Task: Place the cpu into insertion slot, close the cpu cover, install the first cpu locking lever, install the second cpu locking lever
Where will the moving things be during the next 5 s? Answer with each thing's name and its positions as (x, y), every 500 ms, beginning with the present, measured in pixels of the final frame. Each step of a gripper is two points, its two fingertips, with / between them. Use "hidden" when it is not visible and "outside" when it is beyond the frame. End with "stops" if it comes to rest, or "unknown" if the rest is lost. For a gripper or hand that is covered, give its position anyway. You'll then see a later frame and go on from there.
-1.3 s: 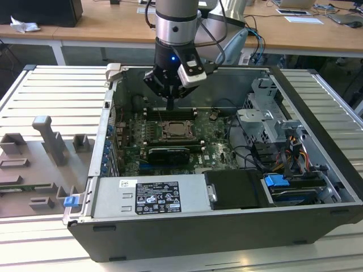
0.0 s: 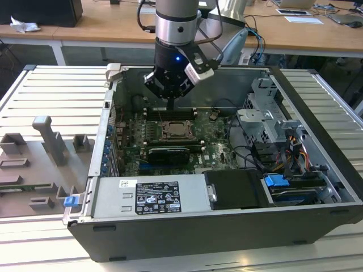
gripper: (170, 110)/(170, 110) (164, 111)/(164, 111) (156, 111)/(156, 111) (153, 111)/(153, 111) (153, 111)/(152, 111) (152, 110)/(152, 111) (152, 109)/(152, 109) (154, 109)/(153, 109) (156, 109)/(156, 109) (159, 109)/(159, 109) (162, 109)/(162, 109)

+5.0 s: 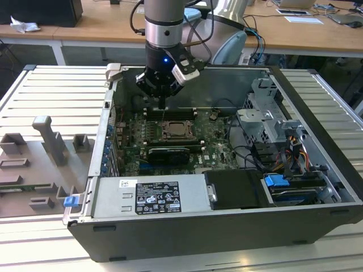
metal CPU locking lever: (164, 114) (170, 116) (174, 116) stops
gripper: (162, 109)/(162, 109) (165, 109)/(165, 109) (167, 109)/(167, 109) (168, 109)/(167, 109) (168, 109)/(168, 109) (169, 109)/(168, 109) (171, 109)/(170, 109) (172, 109)/(172, 109) (173, 110)/(173, 110) stops

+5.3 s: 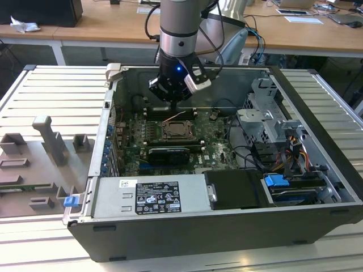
gripper: (173, 112)/(173, 112) (174, 110)/(174, 110) (175, 112)/(175, 112) (175, 113)/(175, 113) (177, 114)/(177, 114) (178, 115)/(178, 115) (179, 115)/(179, 115) (180, 117)/(180, 117) (181, 118)/(181, 118) stops

